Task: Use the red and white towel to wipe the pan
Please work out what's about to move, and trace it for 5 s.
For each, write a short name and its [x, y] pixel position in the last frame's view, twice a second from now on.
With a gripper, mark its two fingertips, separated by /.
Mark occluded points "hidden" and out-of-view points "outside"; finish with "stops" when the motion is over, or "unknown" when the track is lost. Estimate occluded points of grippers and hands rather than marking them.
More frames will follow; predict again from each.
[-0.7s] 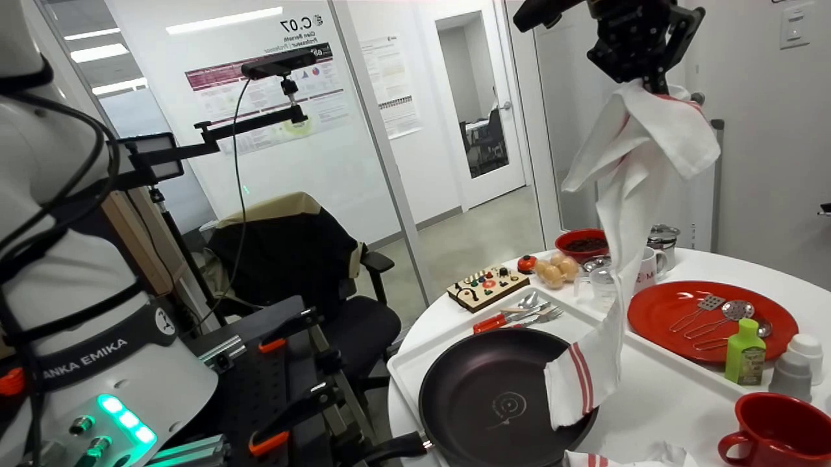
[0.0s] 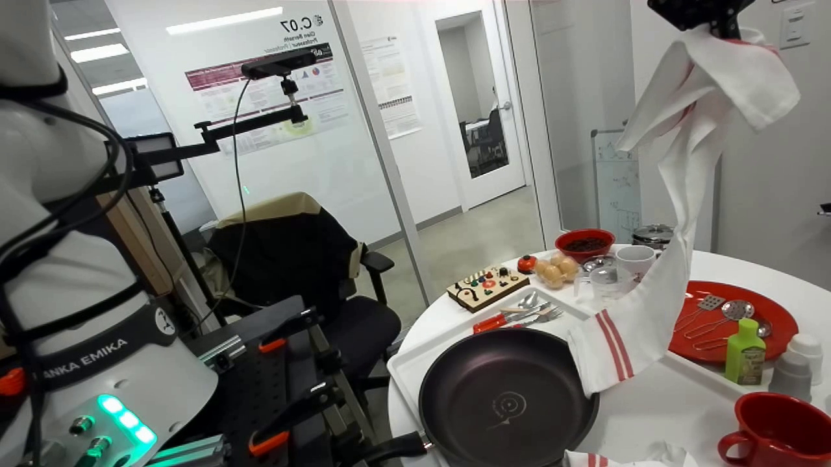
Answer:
red and white towel: [678, 195] [691, 204] [705, 213] [681, 255] [651, 301] [623, 346] [627, 360] [647, 364] [654, 369] [647, 388] [645, 398]
gripper: [730, 57]/[727, 58] [760, 30]/[757, 31] [735, 67]/[732, 67] [674, 124]/[671, 125] [604, 208]/[602, 208] [600, 250]/[597, 249] [620, 282]/[618, 282] [663, 304]/[660, 304] [678, 305]/[676, 304] [625, 337]/[623, 336] [645, 363]/[643, 362]

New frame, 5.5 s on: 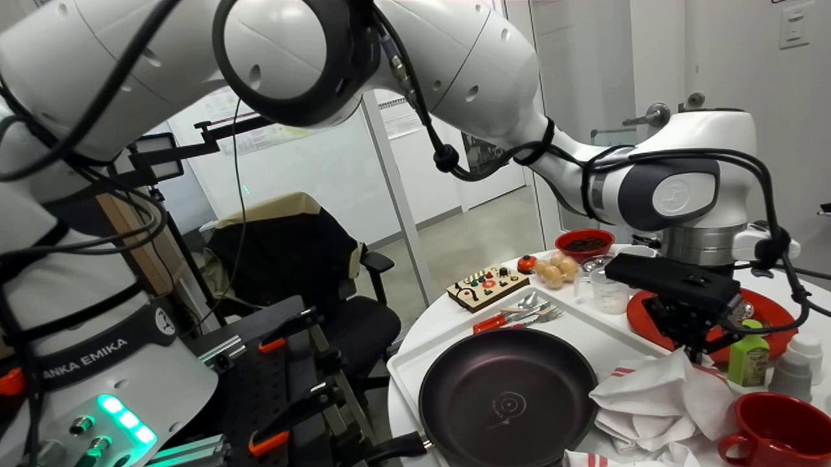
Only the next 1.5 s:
gripper: [688, 370]/[686, 369] [681, 376]/[658, 365] [694, 376]/[639, 351] [696, 376]/[637, 348]

